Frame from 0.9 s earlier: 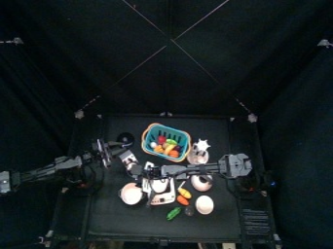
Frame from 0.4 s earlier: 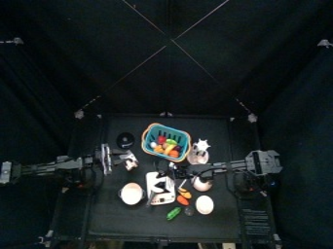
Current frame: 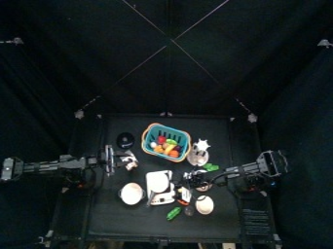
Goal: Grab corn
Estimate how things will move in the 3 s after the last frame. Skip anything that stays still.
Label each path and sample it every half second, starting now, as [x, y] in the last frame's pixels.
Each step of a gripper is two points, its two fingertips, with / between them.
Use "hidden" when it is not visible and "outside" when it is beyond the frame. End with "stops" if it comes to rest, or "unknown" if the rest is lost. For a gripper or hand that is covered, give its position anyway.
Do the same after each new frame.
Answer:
robot's left gripper: [130, 155]/[131, 166] [130, 156]/[131, 166] [131, 156]/[131, 167] [139, 165]/[138, 175] [143, 169]/[141, 182] [147, 170]/[145, 182] [147, 166]/[146, 179]
robot's right gripper: [173, 199]/[174, 189] [181, 204]/[183, 195] [183, 190]/[187, 181] [182, 196]/[187, 187] [183, 199]/[188, 189] stops

